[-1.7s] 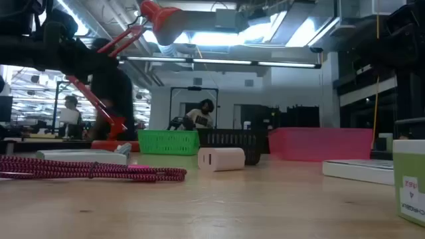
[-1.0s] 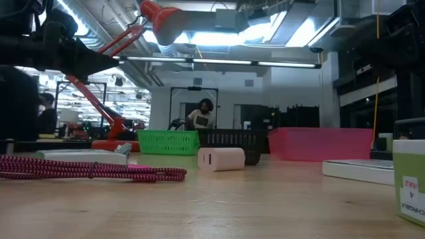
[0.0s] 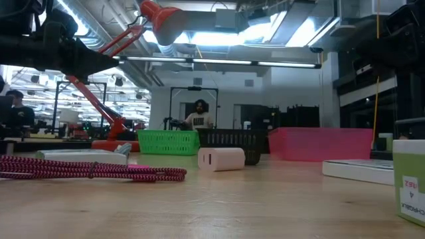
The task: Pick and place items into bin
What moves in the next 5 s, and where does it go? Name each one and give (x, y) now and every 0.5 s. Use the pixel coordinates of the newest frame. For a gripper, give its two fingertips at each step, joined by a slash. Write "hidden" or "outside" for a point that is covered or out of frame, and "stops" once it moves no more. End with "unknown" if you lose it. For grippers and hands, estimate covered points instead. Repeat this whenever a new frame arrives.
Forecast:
robot's right gripper: (358, 48)/(358, 49) (358, 48)/(358, 49) (358, 48)/(358, 49) (358, 49)/(358, 49) (358, 48)/(358, 49) (358, 48)/(358, 49) (358, 48)/(358, 49) (358, 48)/(358, 48) (358, 48)/(357, 48) (356, 48)/(356, 49) (348, 52)/(347, 53)

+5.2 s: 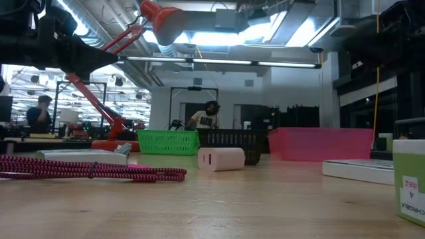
robot's left gripper: (117, 60)/(117, 60) (123, 60)/(123, 60) (129, 64)/(129, 63) (121, 54)/(121, 54) (110, 58)/(110, 58) (98, 60)/(98, 60) (75, 82)/(75, 82) (49, 118)/(49, 118) (43, 134)/(43, 134) (39, 144)/(39, 144) (45, 144)/(45, 144)
robot's right gripper: (345, 44)/(344, 44) (331, 40)/(330, 41) (310, 46)/(310, 46) (277, 30)/(277, 30) (231, 22)/(230, 22) (186, 22)/(186, 22) (175, 36)/(175, 36) (175, 41)/(174, 41) (175, 41)/(174, 42) (172, 48)/(172, 49) (170, 52)/(170, 52)

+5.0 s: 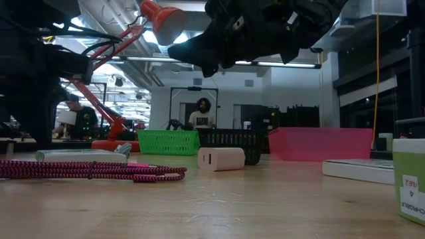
flat white and green box: (81, 157) (81, 157) (84, 148) stops
pink and black braided cable: (83, 171) (83, 171) (83, 171) (83, 171) (83, 171) (83, 171) (83, 171) (83, 171) (83, 171) (83, 168) (82, 160)
robot's left gripper: (45, 144)/(45, 144) (41, 148)/(40, 148) (40, 154)/(40, 154) stops
robot's right gripper: (170, 52)/(170, 52) (170, 51)/(170, 52) (170, 51)/(170, 51) (165, 55)/(165, 56) (157, 69)/(158, 71) (120, 123)/(121, 117) (122, 130)/(123, 123) (123, 120)/(127, 109) (119, 141)/(124, 123) (119, 146)/(124, 126) (112, 149)/(115, 128)

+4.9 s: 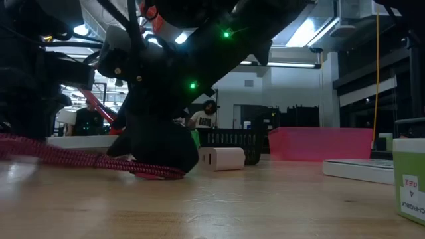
flat white and green box: (84, 148) (89, 143) (94, 135) (120, 78) (171, 69) (221, 64) (260, 74) (281, 91) (295, 101) (303, 111) (302, 123)
robot's left gripper: (39, 155)/(39, 155) (41, 155)/(40, 155) (46, 139)/(46, 139) (67, 107)/(67, 107) (97, 82)/(96, 82) (113, 67)/(113, 67) stops
robot's right gripper: (113, 150)/(115, 129) (110, 144)/(112, 127) (121, 127)/(121, 125) (142, 71)/(143, 70) (185, 59)/(186, 59) (244, 60)/(244, 59) (273, 71)/(274, 71) (296, 85)/(297, 84) (311, 94)/(311, 94) (307, 105)/(307, 104) (310, 118)/(310, 117)

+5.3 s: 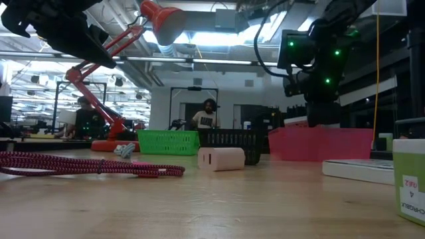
robot's right gripper: (311, 125)/(310, 125) (309, 128)/(310, 123) (309, 128)/(310, 123) (290, 111)/(291, 107) (254, 95)/(257, 95) (240, 92)/(245, 94) (231, 111)/(236, 112) (233, 134)/(237, 135) (231, 139)/(236, 140) (233, 142)/(238, 142) (233, 152)/(238, 152)

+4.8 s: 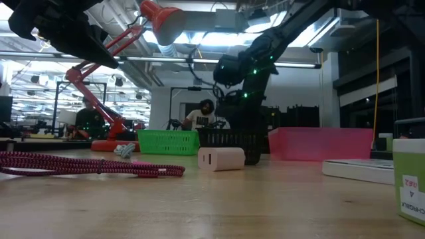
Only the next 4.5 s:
bundled black cable: hidden hidden hidden (234, 131) (222, 91) (201, 61) (186, 37) (182, 30) (179, 32) (172, 32)
robot's left gripper: (116, 67)/(116, 67) (116, 67)/(116, 67) (116, 67)/(116, 67) (116, 67)/(116, 67) (131, 52)/(131, 52) (150, 51)/(151, 51) (167, 30)/(169, 23) (183, 26)/(184, 20) (180, 21)/(181, 16) (180, 22)/(180, 21)
robot's right gripper: (234, 147)/(239, 147) (234, 152)/(238, 152) (236, 152)/(236, 152) (234, 134)/(234, 134) (221, 91)/(221, 91) (198, 58)/(198, 58) (182, 31)/(182, 31) (179, 25)/(179, 25) (180, 27)/(180, 27) (182, 32)/(182, 32)

